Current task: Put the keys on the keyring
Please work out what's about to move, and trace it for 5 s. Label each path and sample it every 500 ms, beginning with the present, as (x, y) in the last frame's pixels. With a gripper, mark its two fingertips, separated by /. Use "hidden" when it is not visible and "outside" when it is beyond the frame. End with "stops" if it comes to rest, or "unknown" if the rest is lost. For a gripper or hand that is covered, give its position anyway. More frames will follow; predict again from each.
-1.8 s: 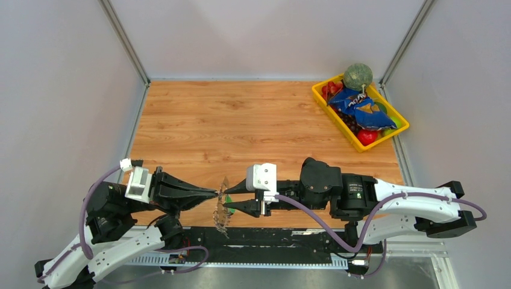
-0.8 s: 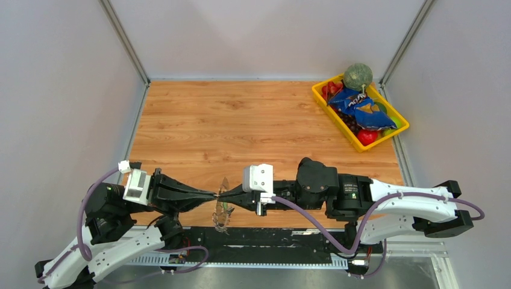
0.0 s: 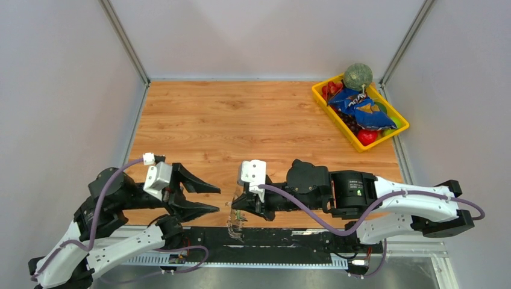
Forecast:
robot's left gripper: (221, 190)/(220, 208) (226, 195)/(226, 207) (228, 196)/(227, 205) (227, 201)/(227, 203) (227, 200)/(227, 204) (226, 199)/(226, 207) (225, 199)/(225, 207) (225, 199)/(225, 207) (226, 197)/(226, 204) (228, 201)/(228, 201) (223, 195)/(223, 195)
robot's right gripper: (232, 205)/(232, 205) (231, 204)/(231, 204) (226, 202)/(226, 202) (226, 203)/(226, 203) (226, 204)/(226, 204) (227, 204)/(227, 204) (227, 204)/(227, 204) (227, 204)/(227, 204) (227, 204)/(227, 204) (228, 204)/(228, 204) (245, 203)/(246, 192)

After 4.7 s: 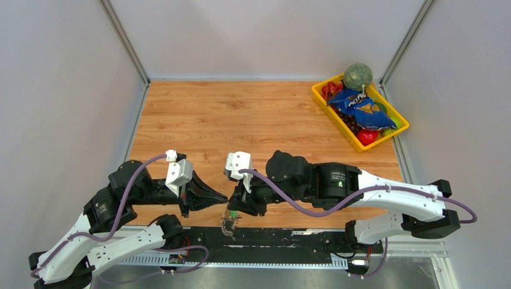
large metal keyring with keys and green tag: (231, 217) (226, 208) (222, 202) (219, 199) (216, 195) (216, 194) (217, 195) (217, 192) (221, 195) (227, 197) (222, 193)
robot's left gripper: (228, 199)/(228, 199) (219, 190)/(219, 190) (213, 183)/(213, 183) (211, 180)/(211, 180) (211, 178)/(211, 178) (211, 176)/(211, 176) (210, 176)/(210, 176) (212, 174)/(212, 174) (216, 180)/(216, 180) (218, 179)/(218, 179) (222, 172)/(222, 172)
robot's right gripper: (229, 206)/(229, 202) (244, 199)/(245, 187) (229, 194)/(231, 185) (221, 189)/(223, 181) (218, 185)/(220, 177) (218, 182)/(219, 177) (218, 177)/(218, 177) (217, 178)/(217, 178) (216, 181)/(216, 181) (232, 176)/(234, 173) (248, 179)/(254, 164)

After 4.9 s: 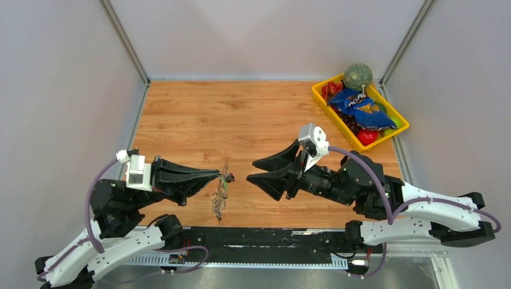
large metal keyring with keys and green tag: (221, 191) (229, 205) (234, 213) (230, 221) (231, 229) (232, 230) (230, 229) (227, 229) (227, 229) (236, 219) (241, 195)
robot's left gripper: (220, 172)/(220, 172) (230, 186)/(230, 186) (230, 202)/(230, 202) (230, 210)/(230, 210) (227, 216)/(227, 216) (226, 219)/(226, 219) (226, 219)/(226, 219) (226, 219)/(226, 219) (225, 210)/(225, 211) (218, 171)/(218, 199) (220, 176)/(220, 204)
robot's right gripper: (247, 176)/(253, 163) (257, 194)/(265, 171) (260, 212)/(265, 183) (257, 220)/(258, 189) (246, 226)/(243, 193) (241, 223)/(234, 189) (242, 228)/(231, 196) (239, 225)/(233, 209) (243, 224)/(243, 224) (252, 218)/(252, 218) (253, 199)/(253, 199)

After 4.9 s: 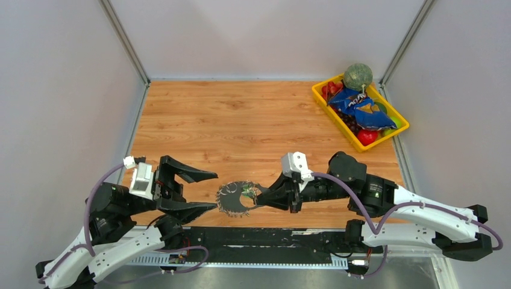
large metal keyring with keys and green tag: (240, 199) (242, 189) (245, 183) (251, 173) (255, 161) (264, 155) (272, 161) (275, 165) stops
robot's left gripper: (217, 175)/(218, 203) (229, 176)/(229, 204) (238, 187)/(238, 187) (246, 177)/(246, 177) (250, 158)/(250, 158) (259, 161)/(259, 161) (269, 167)/(269, 167) (264, 166)/(273, 167) (248, 145)/(262, 147) (227, 144)/(246, 148) (224, 153)/(243, 158)
robot's right gripper: (254, 201)/(254, 201) (253, 194)/(253, 194) (252, 188)/(252, 188) (259, 180)/(267, 165) (273, 171)/(289, 159) (273, 175)/(290, 165) (275, 179)/(292, 171) (277, 180)/(295, 172) (281, 173)/(301, 168) (279, 168)/(292, 166) (280, 165)/(280, 165)

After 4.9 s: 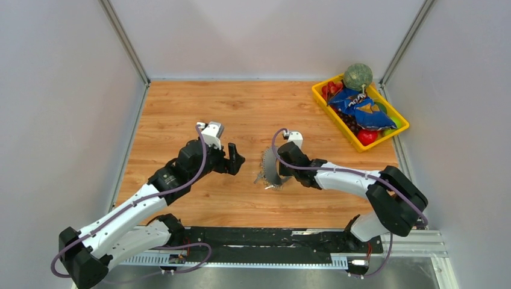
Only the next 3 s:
robot's left gripper: (225, 153)/(243, 158) (223, 153)/(241, 159) (223, 154)/(242, 160) (222, 155)/(241, 161) (221, 155)/(241, 162) (216, 148)/(236, 155) (212, 140)/(234, 148)
robot's right gripper: (281, 165)/(281, 165) (278, 164)/(278, 164) (296, 169)/(296, 169) (304, 178)/(304, 178) (291, 166)/(294, 166) (284, 147)/(308, 147) (288, 140)/(312, 138)

